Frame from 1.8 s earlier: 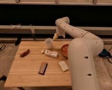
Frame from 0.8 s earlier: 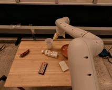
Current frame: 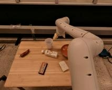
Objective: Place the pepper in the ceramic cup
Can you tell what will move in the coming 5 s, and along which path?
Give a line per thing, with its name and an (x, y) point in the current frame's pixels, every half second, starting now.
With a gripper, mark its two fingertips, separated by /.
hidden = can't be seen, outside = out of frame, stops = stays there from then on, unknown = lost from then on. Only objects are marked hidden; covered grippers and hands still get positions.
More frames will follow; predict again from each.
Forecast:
robot's right gripper: (54, 40)/(63, 37) (51, 39)/(61, 35) (38, 45)/(48, 38) (26, 49)/(34, 40) (19, 52)/(24, 40) (18, 53)/(19, 41) (18, 53)/(19, 41) (19, 53)/(20, 41) (26, 53)/(23, 44) (24, 57)/(19, 48) (25, 56)/(21, 49)

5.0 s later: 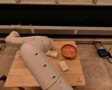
dark red pepper: hidden hidden hidden (22, 50) (24, 47) (27, 41) (31, 36) (37, 37) (41, 37) (44, 37) (46, 37)
robot's right gripper: (25, 56)/(21, 49) (26, 56)/(21, 50) (25, 56)/(22, 52) (23, 53)/(22, 53) (19, 47)/(19, 47) (22, 41)/(22, 40) (30, 38)/(30, 37) (35, 39)/(35, 38) (39, 39)/(39, 38) (42, 38)/(42, 38) (43, 40)/(44, 38)

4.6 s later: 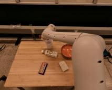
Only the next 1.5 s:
dark red pepper: (45, 37) (47, 37) (48, 37) (49, 42)
robot's right gripper: (42, 38)/(42, 38) (43, 40)/(44, 37) (44, 43)/(48, 35) (43, 44)/(48, 35)

